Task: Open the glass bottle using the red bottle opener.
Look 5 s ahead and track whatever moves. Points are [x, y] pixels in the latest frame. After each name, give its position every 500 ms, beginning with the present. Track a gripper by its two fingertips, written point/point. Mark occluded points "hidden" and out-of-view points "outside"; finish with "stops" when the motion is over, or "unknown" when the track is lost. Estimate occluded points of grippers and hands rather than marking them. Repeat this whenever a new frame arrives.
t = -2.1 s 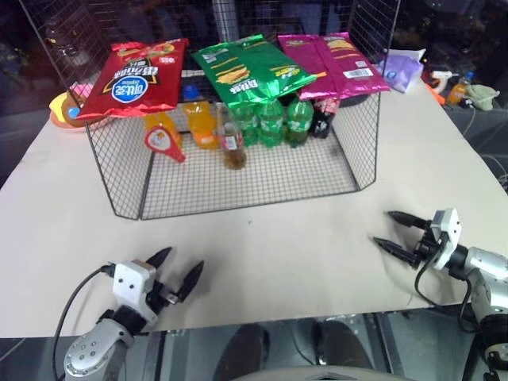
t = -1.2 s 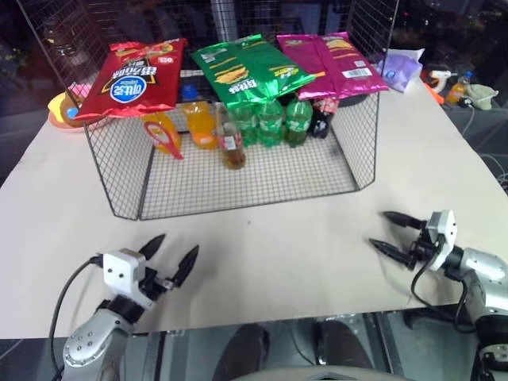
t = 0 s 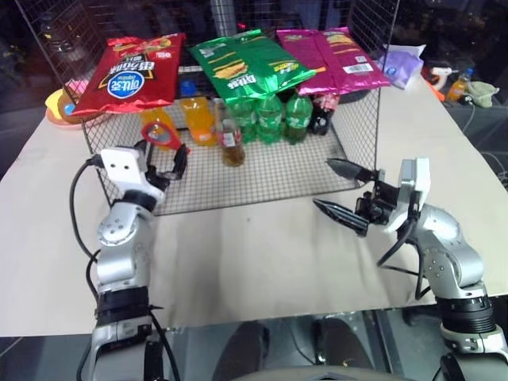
red bottle opener: [163, 137] [162, 135] [161, 136] [159, 137] [151, 135] [144, 133] [137, 130] [141, 130] [151, 134] [149, 134] [142, 132]
left gripper: [145, 140]/[184, 144] [150, 128]/[190, 129] [146, 124]/[184, 122] [153, 125]/[172, 124] [146, 121]/[160, 121] [138, 117]/[148, 118] [130, 113]/[137, 114] [132, 114]/[141, 116] [138, 120]/[153, 120] [136, 121]/[150, 121] [134, 120]/[141, 119]
right gripper: [326, 160]/[313, 200] [327, 161]/[313, 200] [328, 163]/[314, 200] [328, 165]/[314, 202] [328, 165]/[314, 202] [328, 165]/[314, 202] [329, 166]/[315, 202] [331, 169]/[315, 204] stops

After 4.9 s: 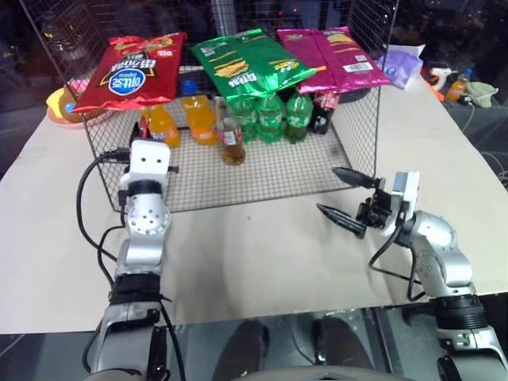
red bottle opener: [144, 133] [136, 128] [192, 146] [264, 159] [282, 179] [286, 181] [285, 181] [308, 173] [334, 164] [332, 160] [329, 160]
left gripper: [136, 121]/[144, 121] [123, 112]/[131, 113] [192, 134]/[200, 135] [278, 149]/[285, 150] [300, 169]/[306, 171] [303, 172]/[310, 175] [303, 172]/[310, 175] [279, 164]/[296, 174] [241, 153]/[269, 167] [214, 132]/[249, 142] [216, 125]/[248, 132]
right gripper: [332, 169]/[317, 205] [332, 169]/[317, 204] [328, 176]/[314, 213] [301, 190]/[287, 221] [294, 191]/[281, 219] [289, 199]/[279, 217] [287, 202]/[283, 211] [307, 194]/[303, 201] [330, 186]/[326, 190] [328, 181]/[324, 185] [325, 181]/[321, 185]

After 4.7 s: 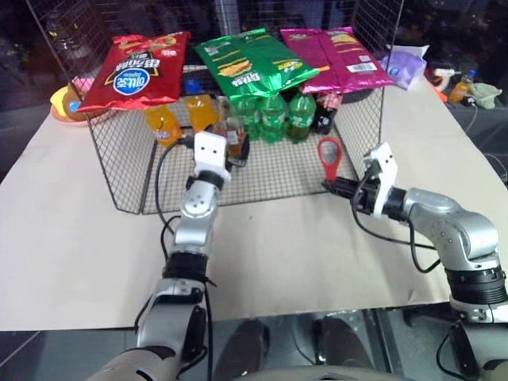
red bottle opener: [329, 159] [329, 161] [329, 163] [328, 166] [326, 168] [326, 168] [326, 168] [327, 168] [327, 167] [320, 161] [313, 155]
glass bottle: [230, 137] [232, 135] [231, 134] [229, 139] [242, 154] [265, 179] [274, 195] stops
metal bottle cap: [221, 102] [222, 100] [222, 99] [219, 103] [231, 117] [254, 141] [268, 158] [269, 163] [270, 167] stops
left gripper: [213, 125]/[248, 133] [218, 125]/[249, 131] [221, 125]/[248, 129] [218, 132]/[245, 135] [233, 148]/[262, 154] [259, 169]/[288, 185] [270, 178]/[296, 202] [268, 170]/[295, 198] [270, 156]/[294, 189] [270, 160]/[292, 187] [270, 164]/[290, 185]
right gripper: [325, 179]/[321, 184] [325, 182]/[321, 186] [325, 184]/[321, 188] [324, 186]/[321, 190] [323, 187]/[319, 191] [323, 187]/[319, 191] [323, 186]/[319, 191] [324, 186]/[320, 190] [325, 186]/[321, 190] [320, 177]/[316, 182] [316, 168]/[310, 174]

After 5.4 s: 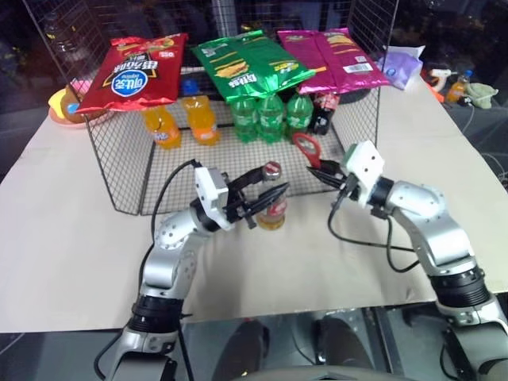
red bottle opener: [308, 150] [291, 161] [283, 167] [279, 165] [279, 157] [283, 139] [303, 130] [303, 143] [307, 155] [314, 185] [321, 211]
metal bottle cap: [272, 168] [271, 168] [269, 168] [268, 167] [265, 170] [252, 190] [252, 190] hidden hidden hidden hidden
left gripper: [271, 167]/[289, 183] [270, 166]/[288, 183] [269, 166]/[288, 182] [268, 165]/[286, 181] [269, 163]/[287, 179] [270, 163]/[287, 179] [269, 163]/[287, 181] [264, 166]/[286, 191] [252, 173]/[276, 204] [221, 196]/[247, 222] [193, 221]/[221, 242]
right gripper: [313, 160]/[306, 167] [301, 157]/[297, 164] [296, 156]/[295, 164] [293, 154]/[293, 162] [292, 139]/[294, 147] [298, 117]/[299, 126] [317, 124]/[313, 134] [313, 142]/[309, 150] [316, 160]/[311, 167] [324, 194]/[316, 206] [337, 222]/[322, 245]

